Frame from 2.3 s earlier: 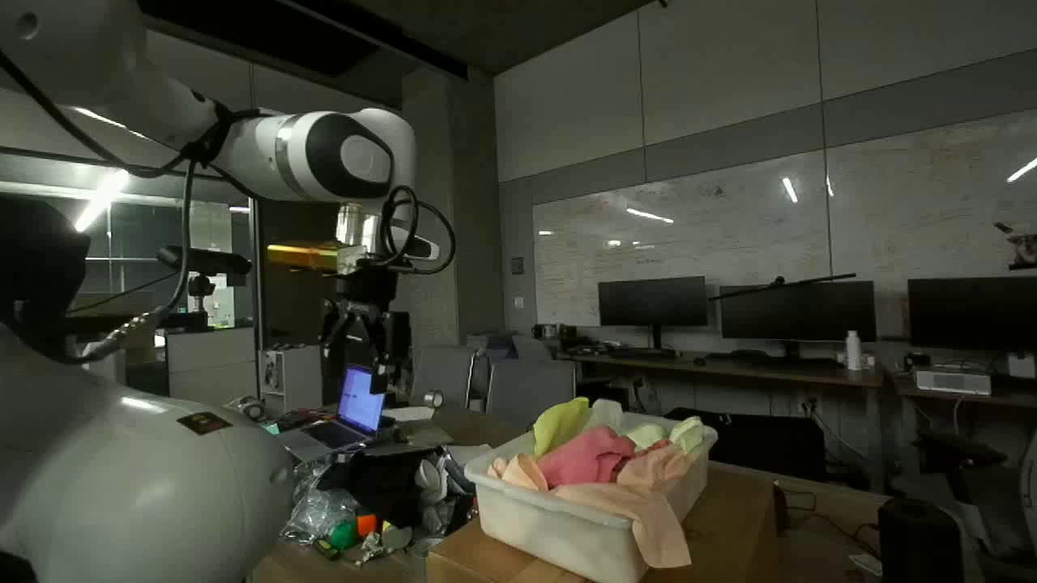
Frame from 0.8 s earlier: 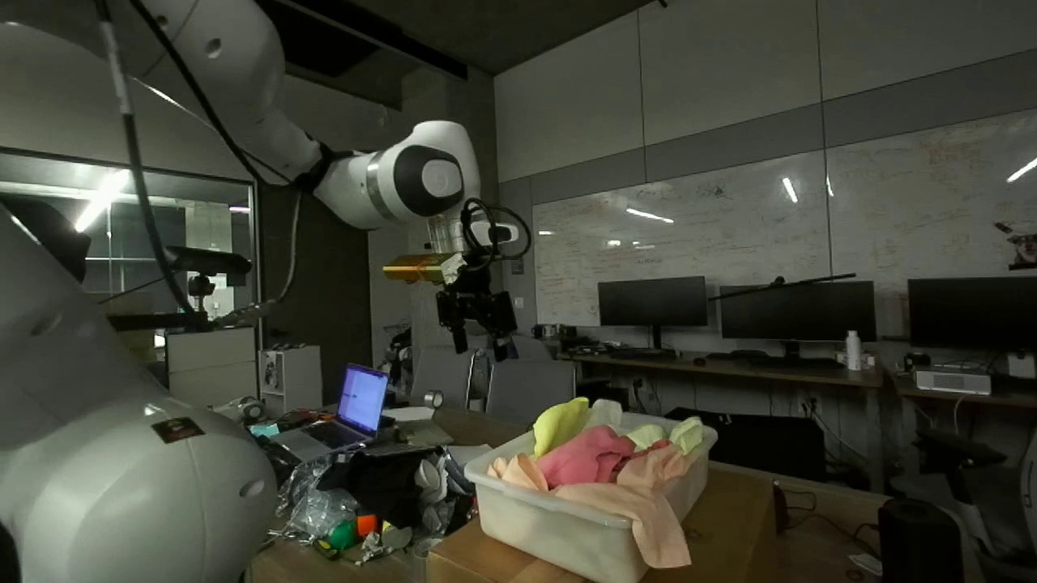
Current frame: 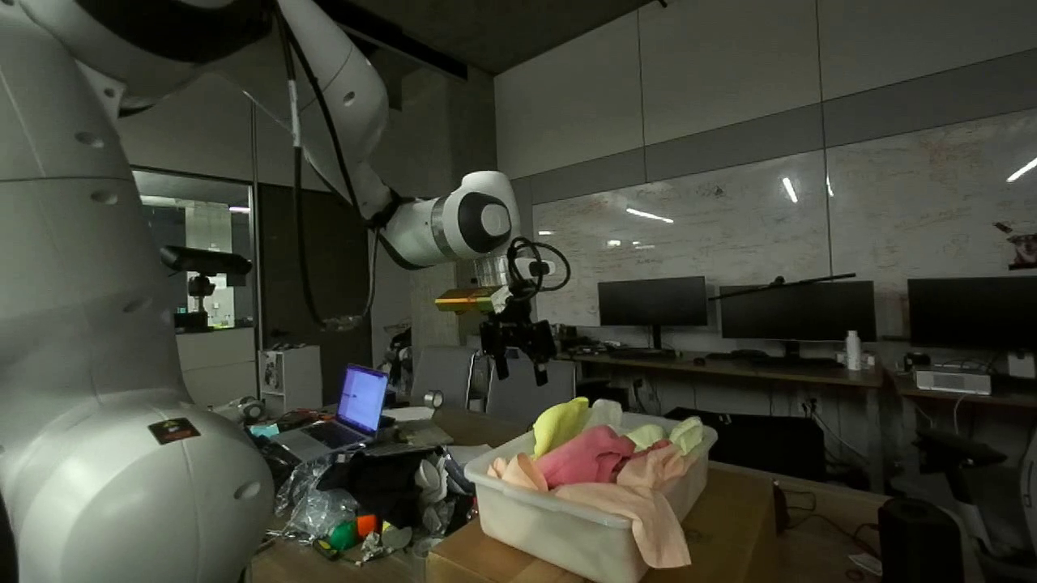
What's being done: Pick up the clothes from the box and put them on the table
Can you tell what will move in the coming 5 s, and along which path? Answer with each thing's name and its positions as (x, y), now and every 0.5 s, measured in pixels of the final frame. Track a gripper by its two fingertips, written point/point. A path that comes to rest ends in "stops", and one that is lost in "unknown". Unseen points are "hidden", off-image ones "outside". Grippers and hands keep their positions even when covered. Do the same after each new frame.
bright yellow cloth: (562, 428) (562, 428) (562, 428) (562, 431) (562, 434) (561, 434) (562, 414) (564, 393) (542, 351) (504, 324) (434, 331)
gripper: (542, 383)/(506, 378) (564, 401)/(526, 397) (584, 423)/(546, 418) (587, 438)/(549, 432) (589, 449)/(552, 442) (583, 453)/(563, 449) (574, 445)/(573, 444) (567, 383)/(565, 383) (533, 288)/(532, 288) (500, 248)/(499, 248) (420, 265)/(419, 265)

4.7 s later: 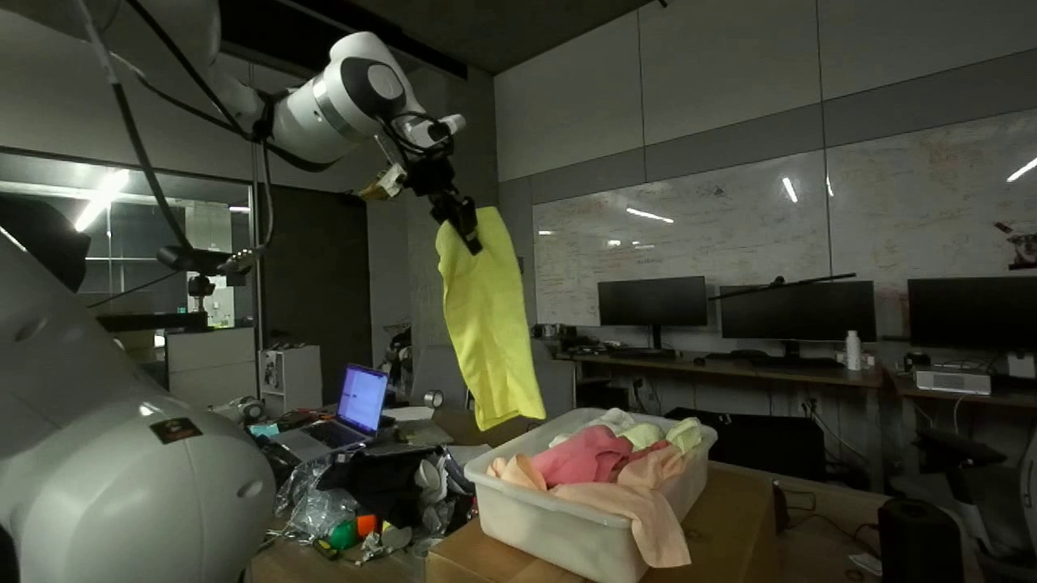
bright yellow cloth: (489, 319) (406, 337) (413, 451) (426, 564) stops
gripper: (478, 250)/(477, 251) (403, 272)/(402, 272) (412, 291)/(411, 291) (442, 297)/(425, 300) (496, 311)/(467, 318) (535, 363)/(510, 365) (554, 411)/(532, 403) (558, 444)/(538, 433) (567, 469)/(548, 458) (576, 475)/(563, 467) (575, 477)/(573, 474)

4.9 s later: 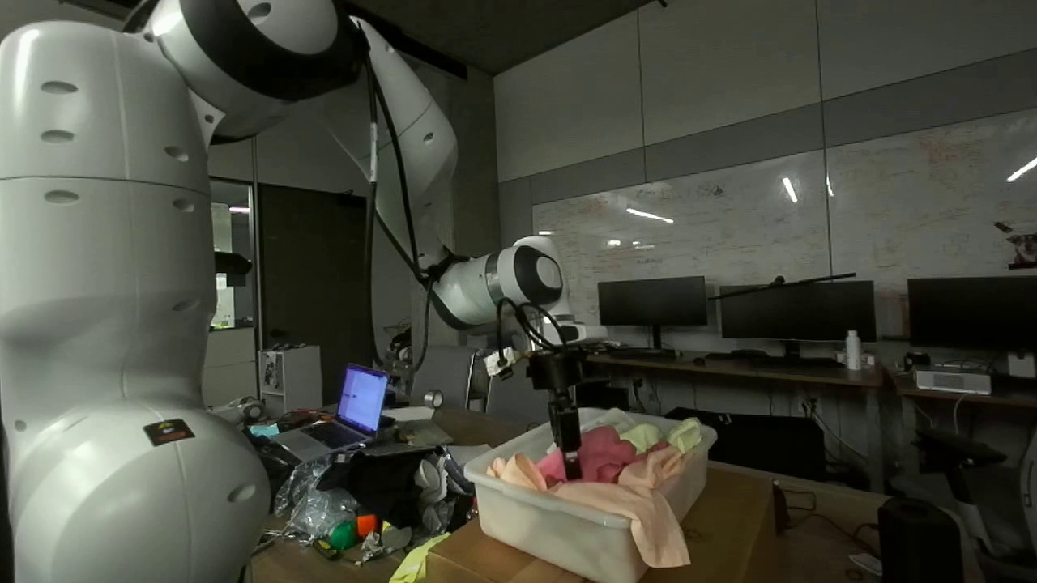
pink cloth: (590, 458) (585, 446) (590, 392) (548, 328) (512, 321) (431, 329) (379, 329) (387, 360) (400, 457) (412, 547) (412, 547)
pale green cloth: (651, 444) (648, 442) (625, 426) (599, 405) (562, 405) (485, 401) (377, 400) (351, 421) (357, 492) (363, 559) (363, 559)
gripper: (576, 477)/(572, 474) (573, 453)/(573, 452) (555, 346)/(555, 346) (527, 268)/(527, 268) (488, 269)/(487, 268) (407, 281)/(406, 281) (363, 276)/(361, 275) (366, 297)/(363, 296) (401, 302)/(385, 303) (473, 304)/(444, 308) (526, 342)/(498, 344)

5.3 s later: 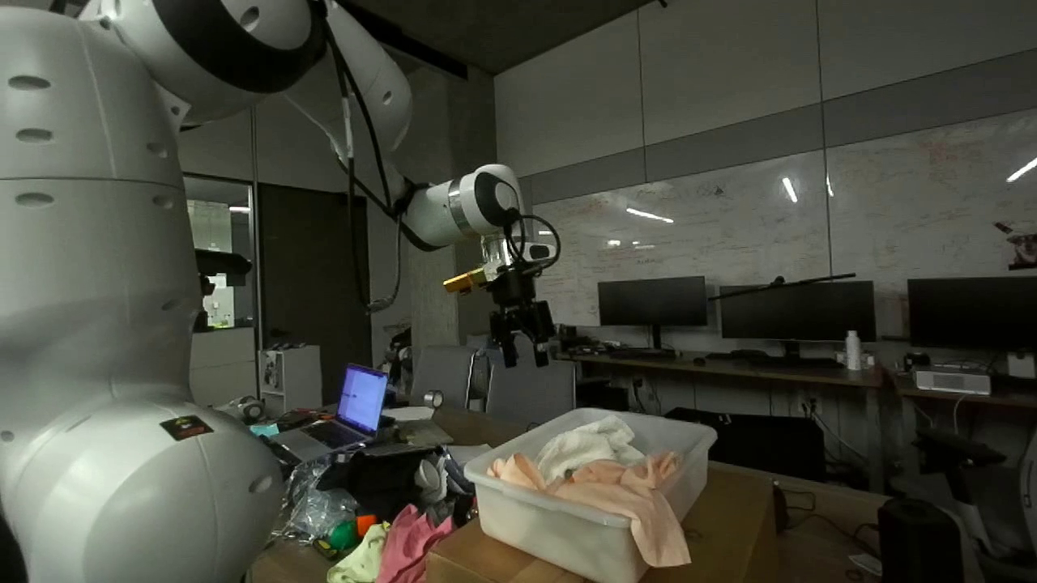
white towel: (590, 449) (590, 449) (590, 450) (590, 451) (590, 452) (591, 456) (592, 455) (593, 452) (579, 418) (552, 382) (486, 372)
gripper: (543, 365)/(513, 367) (572, 382)/(534, 383) (600, 407)/(556, 404) (600, 440)/(555, 430) (606, 456)/(559, 444) (622, 459)/(578, 452) (613, 467)/(595, 464) (606, 459)/(602, 459) (596, 392)/(593, 392) (542, 301)/(540, 300) (473, 277)/(471, 276)

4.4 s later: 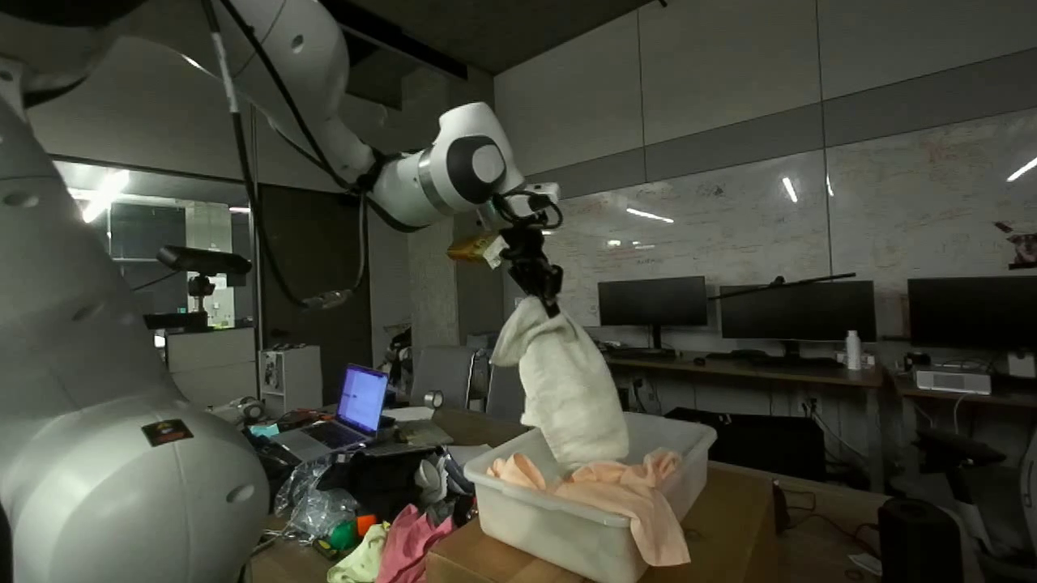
white towel: (565, 384) (500, 374) (434, 365) (427, 362) (444, 427) (444, 530) stops
gripper: (556, 316)/(553, 315) (490, 276)/(488, 275) (410, 289)/(407, 288) (428, 304)/(426, 304) (458, 310)/(446, 311) (481, 322)/(460, 326) (488, 367)/(472, 370) (494, 413)/(472, 410) (513, 434)/(471, 428) (531, 452)/(483, 445) (561, 468)/(515, 462)

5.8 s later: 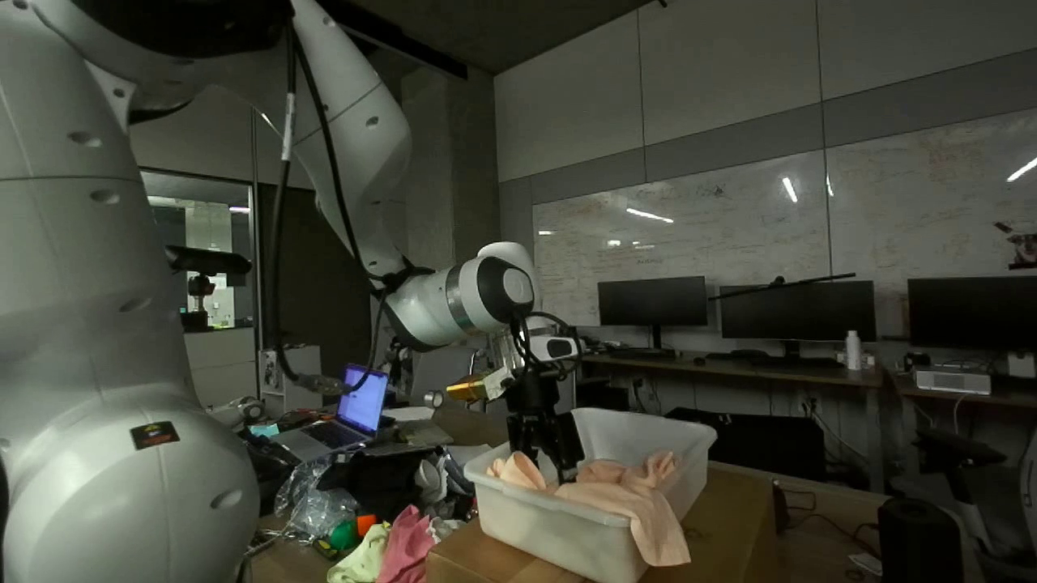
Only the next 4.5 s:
peach cloth: (612, 494) (612, 494) (599, 491) (568, 466) (539, 421) (510, 345) (463, 345) (434, 345) (449, 390) (415, 549)
gripper: (572, 496)/(537, 488) (571, 515)/(547, 508) (550, 512)/(545, 509) (544, 463)/(542, 462) (530, 359)/(529, 359) (502, 269)/(501, 268) (460, 272)/(459, 272) (435, 280)/(433, 280) (456, 284)/(447, 287) (473, 299)/(448, 308)

